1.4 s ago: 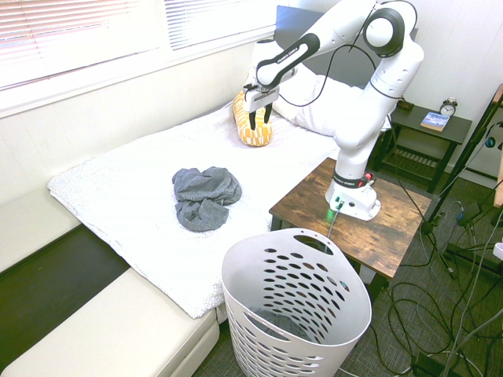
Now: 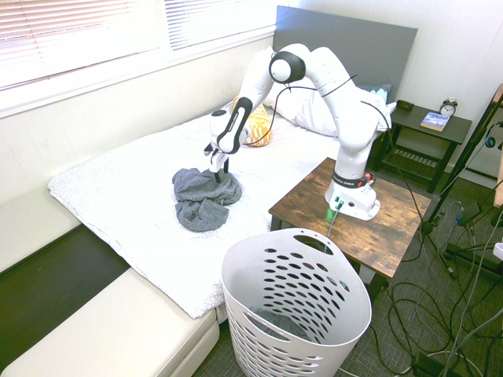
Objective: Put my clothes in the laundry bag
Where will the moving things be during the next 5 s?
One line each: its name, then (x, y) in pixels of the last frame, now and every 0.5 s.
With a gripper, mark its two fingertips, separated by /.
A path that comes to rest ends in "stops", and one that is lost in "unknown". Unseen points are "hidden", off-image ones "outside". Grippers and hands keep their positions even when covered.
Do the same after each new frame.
grey garment: (205, 197) (205, 198) (206, 199) (206, 200) (207, 200) (207, 201) (205, 204) (200, 214) (237, 238) (253, 260) (247, 272)
robot gripper: (219, 182)/(226, 173) (216, 185)/(222, 175) (213, 189)/(219, 177) (211, 191)/(215, 179) (213, 189)/(216, 183) (218, 188)/(220, 185) (219, 190)/(221, 188) (206, 187)/(208, 184) (261, 200)/(261, 196) (298, 234)/(296, 229) (302, 259)/(299, 251)

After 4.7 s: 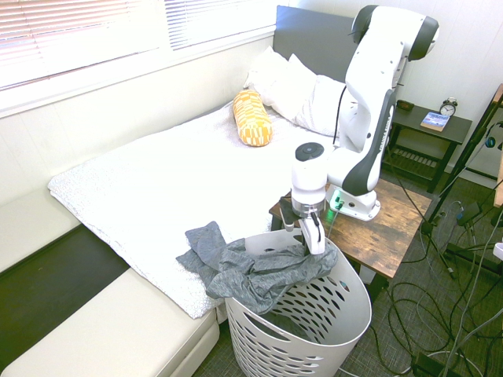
grey garment: (253, 270) (242, 273) (236, 275) (236, 275) (236, 276) (238, 277) (239, 277) (240, 276) (249, 276) (262, 283) (273, 300)
robot gripper: (307, 255)/(306, 251) (297, 263)/(293, 251) (266, 262)/(263, 245) (220, 260)/(223, 242) (210, 264)/(219, 245) (215, 265)/(226, 246) (218, 261)/(228, 246) (221, 250)/(227, 241) (237, 240)/(240, 236) (257, 241)/(259, 235) (268, 250)/(270, 240)

